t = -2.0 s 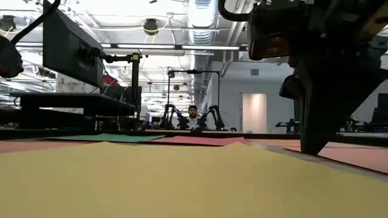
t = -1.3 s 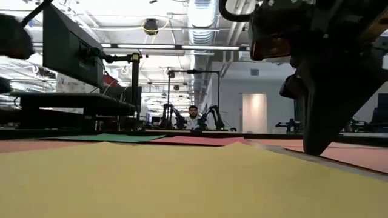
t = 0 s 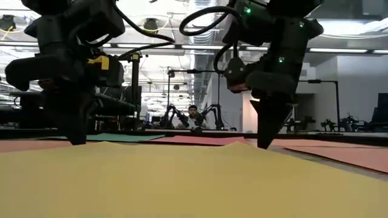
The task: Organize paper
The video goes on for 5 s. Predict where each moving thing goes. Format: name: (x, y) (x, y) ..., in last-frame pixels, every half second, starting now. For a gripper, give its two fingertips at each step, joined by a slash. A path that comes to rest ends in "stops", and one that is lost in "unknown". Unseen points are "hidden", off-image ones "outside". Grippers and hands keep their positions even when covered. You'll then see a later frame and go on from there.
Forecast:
left gripper: (76, 145)/(82, 144) (84, 144)/(92, 143) (92, 143)/(99, 142) (94, 143)/(101, 142) (93, 143)/(101, 142) (51, 135)/(58, 135) outside outside outside outside outside
right gripper: (259, 148)/(265, 149) (252, 146)/(259, 147) (250, 146)/(256, 148) (250, 146)/(258, 147) (256, 147)/(263, 148) (295, 145)/(300, 145) (359, 170)/(371, 174) (377, 181)/(387, 184) (374, 180)/(387, 184) stops

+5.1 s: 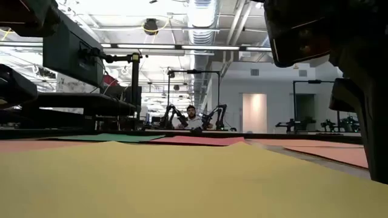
green paper sheet: (105, 137) (105, 137) (105, 137) (105, 137) (105, 137) (105, 137) (105, 137) (105, 137) (104, 137) (97, 137) (94, 137)
left gripper: outside outside outside (53, 61)/(56, 60) (129, 106)/(133, 106) (124, 123)/(127, 122) (119, 135)/(123, 135) (118, 139)/(121, 139) (115, 139)/(118, 139) (111, 136)/(115, 135) (104, 132)/(108, 132)
right gripper: (373, 180)/(386, 184) (373, 180)/(386, 184) outside (276, 102)/(280, 103) (251, 120)/(255, 121) (247, 123)/(251, 124) (243, 124)/(247, 125) (241, 124)/(245, 125) (240, 124)/(244, 125) stops

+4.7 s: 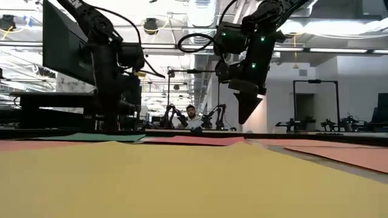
green paper sheet: (94, 137) (94, 137) (94, 137) (98, 137) (96, 137) (96, 137) (99, 136) (102, 135) (101, 135) (98, 137) (95, 137)
left gripper: (110, 133)/(113, 133) (101, 132)/(104, 131) (96, 138)/(100, 137) (100, 139)/(103, 139) (96, 135)/(99, 135) (93, 132)/(96, 132) (96, 136)/(100, 135) (99, 139)/(102, 138) (98, 139)/(101, 138) (96, 139)/(100, 138) (93, 137)/(97, 137)
right gripper: (239, 124)/(242, 124) (238, 121)/(242, 122) (227, 114)/(230, 115) (224, 113)/(227, 114) stops

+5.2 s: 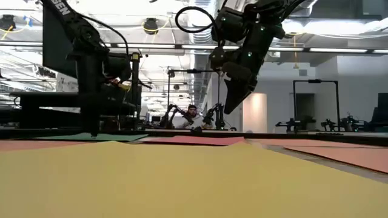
left gripper: (92, 137)/(96, 136) (76, 127)/(80, 127) (59, 123)/(63, 122) (41, 133)/(45, 133) (30, 137)/(34, 137) (26, 138)/(30, 138) (29, 136)/(33, 136) (79, 126)/(83, 126) (141, 120)/(145, 119) (143, 131)/(147, 131) (141, 133)/(144, 132)
right gripper: (224, 113)/(227, 114) (223, 113)/(226, 114) (222, 113)/(226, 114) (222, 113)/(225, 114) (221, 112)/(224, 113) (221, 112)/(224, 113) (221, 112)/(224, 113) (233, 116)/(236, 117) (248, 124)/(251, 124) (253, 134)/(257, 135) (259, 143)/(263, 144)

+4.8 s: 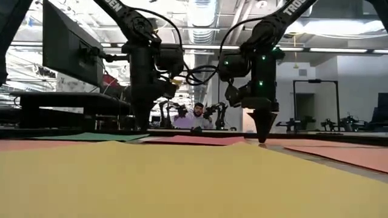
left gripper: (142, 132)/(145, 131) (139, 134)/(142, 133) (136, 141)/(140, 140) (137, 141)/(141, 141) (138, 142)/(141, 142) (152, 119)/(156, 118) (175, 113)/(179, 112) (183, 123)/(186, 122) (185, 124)/(188, 123) (193, 124)/(196, 123) (190, 138)/(193, 137)
right gripper: (260, 142)/(264, 143) (257, 144)/(261, 145) (255, 144)/(259, 145) (250, 144)/(254, 145) (252, 145)/(256, 145) (246, 131)/(250, 132) (244, 137)/(247, 138) (241, 139)/(244, 140) (234, 121)/(237, 121) (242, 95)/(246, 97) (244, 91)/(247, 92)

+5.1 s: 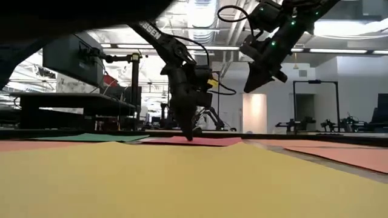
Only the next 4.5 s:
left gripper: (189, 141)/(192, 140) (186, 140)/(189, 140) (184, 140)/(187, 140) (183, 136)/(186, 136) (194, 119)/(197, 118) (207, 100)/(210, 98) (213, 94)/(216, 92) (215, 94)/(218, 92) (215, 95)/(224, 92) (196, 100)/(232, 96)
right gripper: (244, 91)/(247, 93) (243, 91)/(246, 93) (243, 91)/(246, 93) (245, 92)/(249, 94) (273, 104)/(277, 105) (326, 131)/(331, 132) (339, 146)/(346, 147) (329, 147)/(336, 148) (321, 145)/(325, 145) (320, 144)/(325, 145)

